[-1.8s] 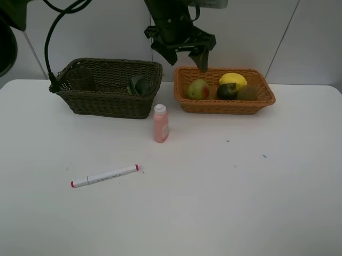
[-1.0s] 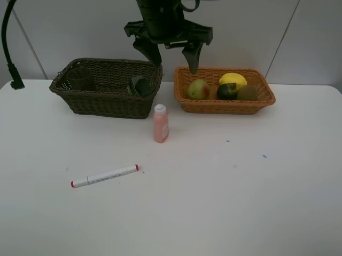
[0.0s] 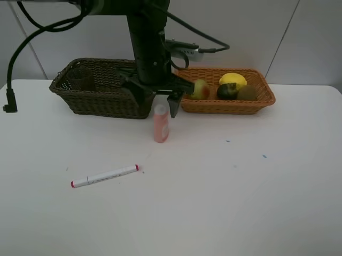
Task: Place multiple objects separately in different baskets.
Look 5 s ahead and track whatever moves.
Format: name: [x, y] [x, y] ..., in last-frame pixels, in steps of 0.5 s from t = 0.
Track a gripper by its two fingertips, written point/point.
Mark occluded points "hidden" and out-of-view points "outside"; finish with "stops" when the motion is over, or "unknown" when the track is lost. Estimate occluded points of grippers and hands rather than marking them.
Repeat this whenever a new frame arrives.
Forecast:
pink bottle with white cap: [161, 124] [160, 124] [159, 125] [159, 125] [162, 89] [150, 58] [122, 41] [108, 49] [111, 72] [110, 81] [109, 86]
black robot gripper: [142, 112]/[173, 117] [145, 116]/[170, 120] [148, 119]/[168, 124] [151, 123]/[165, 127] [153, 84]/[168, 90] [140, 53]/[157, 58] [112, 38]/[129, 41] [99, 47]/[115, 49] [102, 68]/[117, 71] [100, 73]/[119, 77] [96, 73]/[122, 77]

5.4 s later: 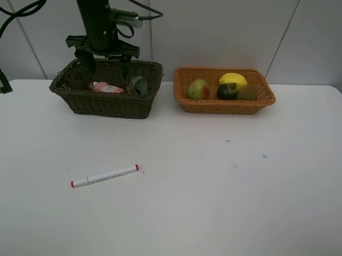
black robot gripper: [92, 73]/[125, 78] [105, 52]/[138, 56] [113, 78]/[143, 91] [108, 109]/[130, 123] [102, 140]/[118, 155] [98, 167]/[107, 181] [97, 173]/[106, 185] [99, 175]/[107, 186] [100, 176]/[107, 185] [102, 176]/[105, 185] [100, 172]/[103, 181]

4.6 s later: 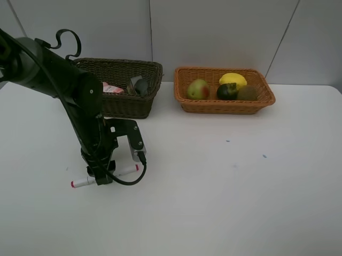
white marker with red ends: [105, 176] [102, 171] [99, 165] [105, 116] [110, 67] [116, 58] [111, 67] [112, 68] [115, 71] hidden hidden
black robot gripper: [102, 177]/[105, 185] [100, 172]/[103, 181] [97, 167]/[100, 177] [105, 120]/[110, 128] [112, 72]/[119, 80] [123, 61]/[131, 66] [120, 64]/[129, 68] [122, 64]/[131, 68] [124, 67]/[133, 71] [122, 68]/[134, 74] [112, 65]/[129, 72]

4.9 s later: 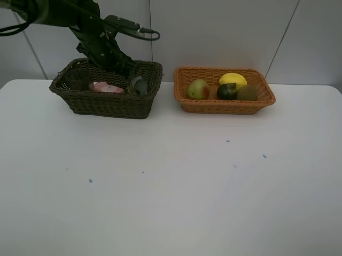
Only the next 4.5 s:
black robot gripper: [119, 68]/[134, 76] [80, 48]/[104, 55] [41, 28]/[73, 34] outside outside outside outside outside outside outside

